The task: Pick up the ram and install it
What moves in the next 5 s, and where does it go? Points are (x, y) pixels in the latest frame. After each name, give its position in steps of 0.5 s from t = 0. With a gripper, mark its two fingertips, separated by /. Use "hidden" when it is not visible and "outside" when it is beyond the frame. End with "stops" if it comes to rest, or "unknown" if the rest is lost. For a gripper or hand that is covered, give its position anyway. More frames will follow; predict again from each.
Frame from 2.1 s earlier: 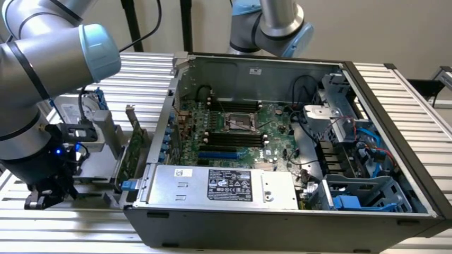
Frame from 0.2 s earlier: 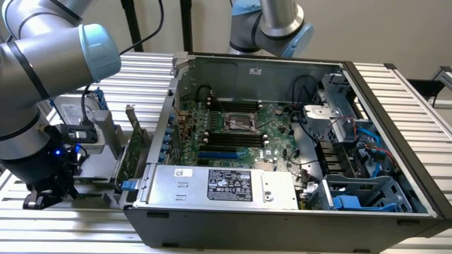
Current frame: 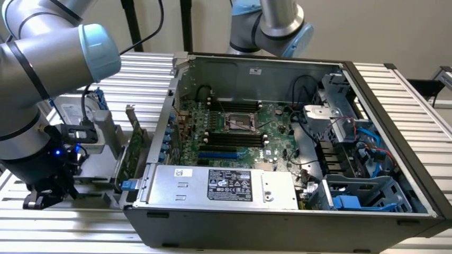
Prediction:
green RAM stick: (68, 197) (65, 195) (60, 191) (54, 185) (51, 179) (48, 172) (46, 166) (48, 158) (50, 150) (61, 141) (73, 132)
gripper: (71, 196)/(70, 198) (70, 194)/(69, 196) (66, 190)/(65, 192) (61, 184)/(60, 186) (56, 178)/(55, 179) (52, 171)/(51, 172) (54, 163)/(53, 165) (57, 155)/(56, 157) (61, 146)/(60, 148) (70, 137)/(69, 138) (81, 128)/(80, 130)

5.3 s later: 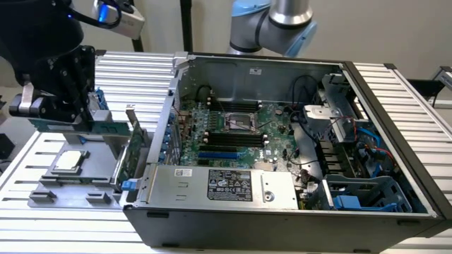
green RAM stick: (80, 127) (95, 123) (110, 120) (127, 118) (143, 116) (159, 114) (169, 109) (179, 103) (188, 98) (197, 93) (205, 89)
gripper: (89, 124)/(88, 126) (104, 120)/(103, 122) (119, 116)/(118, 118) (136, 115)/(135, 117) (153, 115)/(152, 116) (168, 112)/(167, 114) (178, 107)/(178, 108) (187, 101)/(187, 103) (195, 96)/(195, 97) (202, 91)/(202, 93) (209, 87)/(209, 89)

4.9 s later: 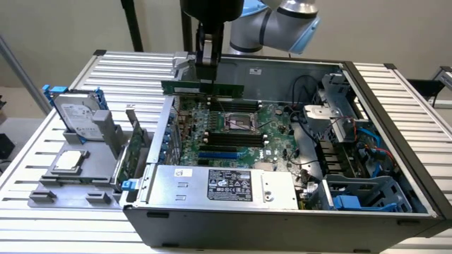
green RAM stick: (203, 89) (212, 87) (221, 86) (231, 87) (239, 88) (243, 88) stops
gripper: (207, 88)/(207, 89) (215, 85)/(215, 86) (226, 86)/(226, 87) (236, 87)/(236, 88) (242, 87)/(243, 88) (246, 87)/(246, 88) (248, 88)/(248, 89) (248, 88)/(248, 89) (248, 88)/(248, 89) (248, 88)/(248, 89) (247, 91)/(247, 92)

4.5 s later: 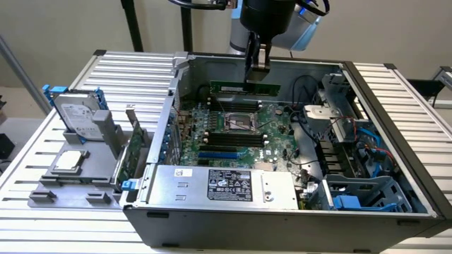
green RAM stick: (245, 88) (244, 91) (243, 95) (242, 98) (243, 102) (244, 105) (244, 108) (244, 111) (243, 113) (242, 116) (242, 118)
gripper: (248, 88)/(248, 89) (247, 91)/(247, 92) (246, 95)/(246, 96) (245, 98)/(245, 99) (246, 102)/(246, 103) (247, 105)/(247, 106) (247, 108)/(247, 109) (247, 111)/(247, 112) (246, 113)/(246, 114) (246, 115)/(246, 116) (245, 118)/(245, 119)

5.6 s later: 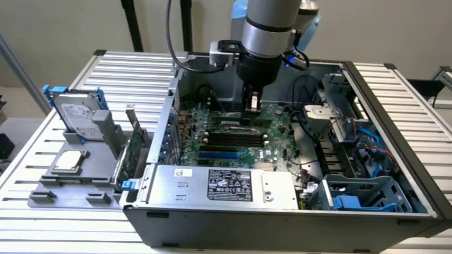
green RAM stick: (241, 122) (240, 125) (239, 127) (238, 130) (237, 133) (237, 134) stops
gripper: (244, 122)/(244, 123) (242, 125)/(242, 126) (241, 127)/(242, 129) (241, 130)/(241, 131) (241, 133)/(241, 134) (240, 135)/(240, 136) stops

